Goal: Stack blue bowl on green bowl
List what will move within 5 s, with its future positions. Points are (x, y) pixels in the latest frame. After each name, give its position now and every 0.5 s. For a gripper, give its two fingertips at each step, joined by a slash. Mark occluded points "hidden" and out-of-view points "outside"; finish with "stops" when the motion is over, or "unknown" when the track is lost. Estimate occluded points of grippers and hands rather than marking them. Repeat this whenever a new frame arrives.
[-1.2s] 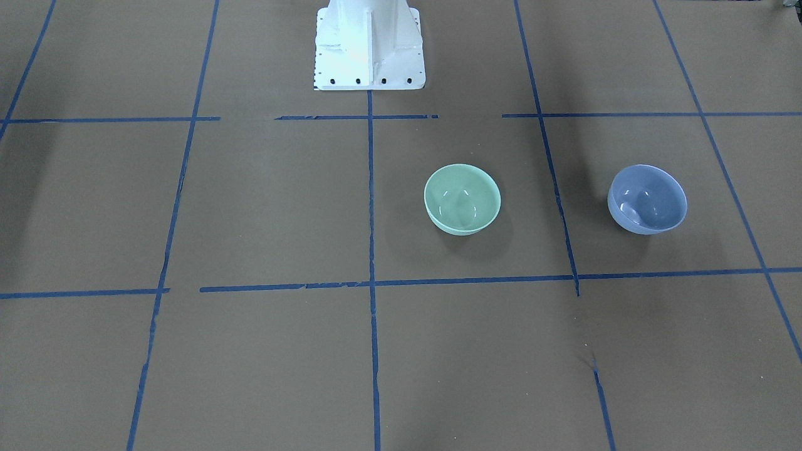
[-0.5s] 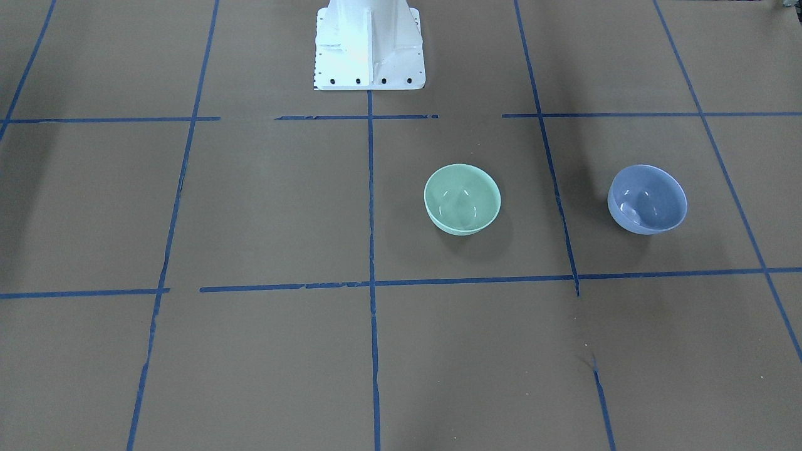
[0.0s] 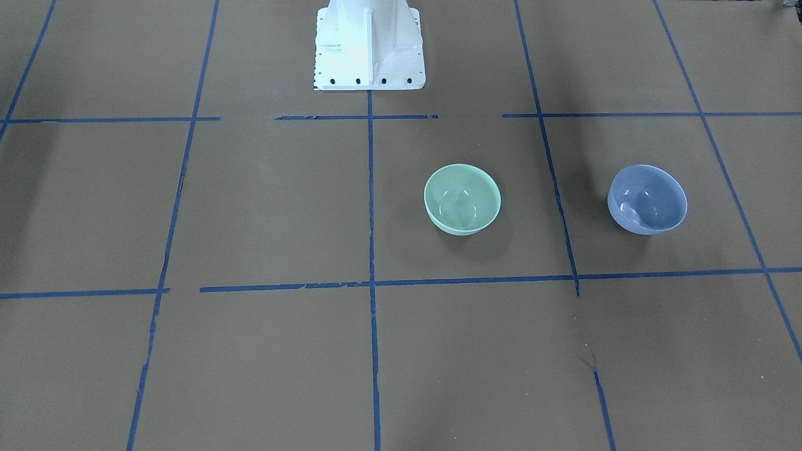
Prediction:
blue bowl: (647, 199) (647, 199) (647, 199) (645, 198) (638, 196) (631, 193) (563, 187) (496, 183) (468, 188) stops
robot's left gripper: outside (801, 163)/(758, 160) (720, 186)/(682, 187) (694, 196)/(664, 198) (678, 198)/(677, 198) (669, 187)/(668, 188) (602, 179)/(600, 179) (524, 167)/(523, 168) (500, 173)/(499, 174) (495, 176)/(494, 177) (515, 163)/(484, 176)

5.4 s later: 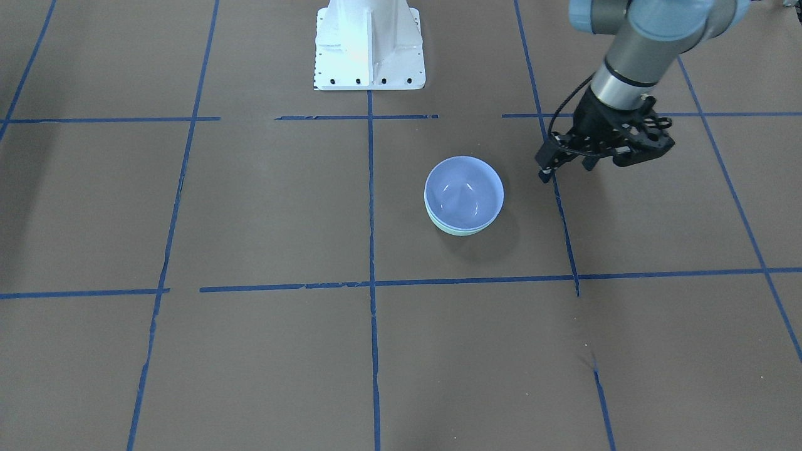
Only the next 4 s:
robot's left gripper: (583, 169)/(543, 180) (748, 167)/(698, 167) outside outside outside stops

